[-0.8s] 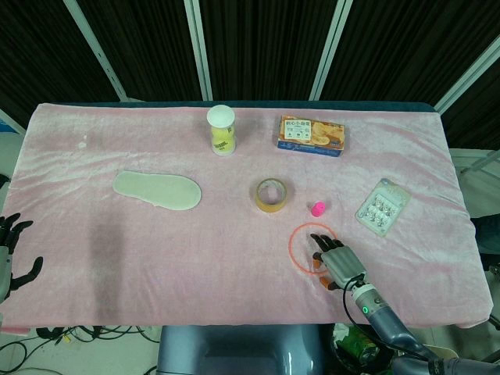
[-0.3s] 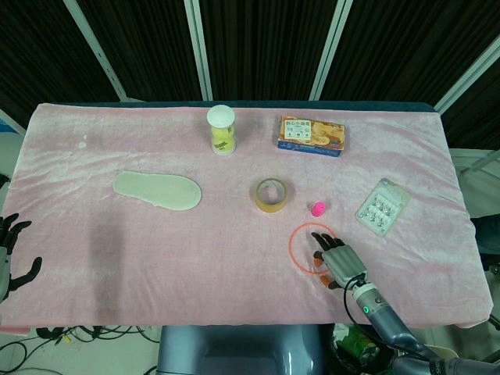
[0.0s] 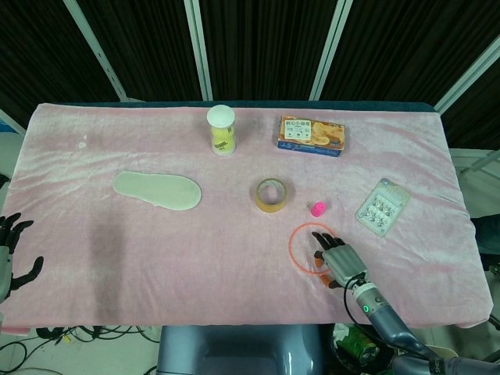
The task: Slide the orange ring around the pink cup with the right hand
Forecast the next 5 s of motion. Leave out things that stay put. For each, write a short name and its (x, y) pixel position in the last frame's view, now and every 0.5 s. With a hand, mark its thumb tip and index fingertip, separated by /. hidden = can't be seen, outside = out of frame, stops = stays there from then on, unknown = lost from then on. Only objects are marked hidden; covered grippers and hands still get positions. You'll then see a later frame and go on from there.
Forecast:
orange ring: (313, 248) (313, 248) (313, 248) (313, 248) (312, 248) (311, 248) (308, 248) (311, 244) (320, 233) (331, 212) (330, 208)
right robot hand: (321, 275)/(319, 266) (320, 274)/(320, 269) (319, 274)/(319, 269) (319, 273)/(318, 270) (318, 273)/(318, 270) (318, 273)/(317, 270) (318, 273)/(317, 271) (320, 270)/(320, 268) (328, 260)/(328, 258) (338, 238)/(337, 235) (337, 233)/(336, 230)

